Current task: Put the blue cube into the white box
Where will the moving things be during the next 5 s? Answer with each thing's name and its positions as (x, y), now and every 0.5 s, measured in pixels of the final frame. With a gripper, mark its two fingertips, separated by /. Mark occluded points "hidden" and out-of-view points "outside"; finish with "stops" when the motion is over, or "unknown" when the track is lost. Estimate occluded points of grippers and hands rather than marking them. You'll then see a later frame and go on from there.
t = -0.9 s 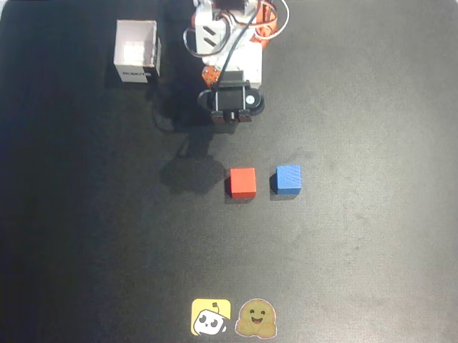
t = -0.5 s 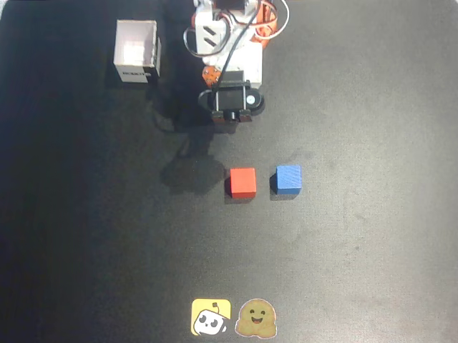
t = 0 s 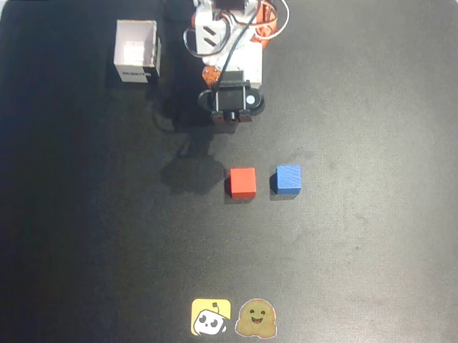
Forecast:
gripper: (232, 124)/(232, 124) (232, 124)/(232, 124) (232, 124)/(232, 124) (232, 124)/(232, 124) (243, 140)/(243, 140) (259, 157)/(259, 154) (291, 161)/(291, 154) (300, 166)/(300, 148) (304, 176)/(304, 152) (306, 185)/(307, 161) (305, 190)/(307, 165)

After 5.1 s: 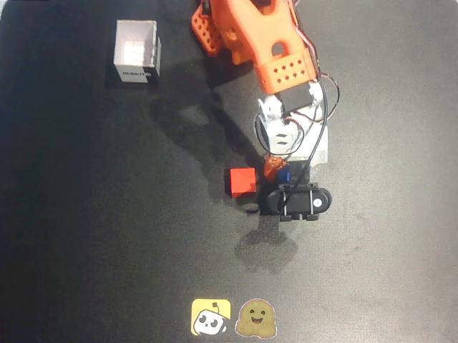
blue cube: (288, 179) (291, 174) hidden (176, 81) (142, 48) (135, 31) (137, 35) hidden hidden (135, 55) (135, 55)
gripper: (305, 190)/(307, 166) (303, 187)/(305, 171) (247, 162)/(251, 146) (178, 111)/(187, 98) (138, 76)/(150, 65) (125, 50)/(138, 41) (128, 53)/(140, 44) (130, 55)/(144, 43) (129, 72)/(129, 72) (186, 121)/(186, 121) (229, 137)/(229, 137)

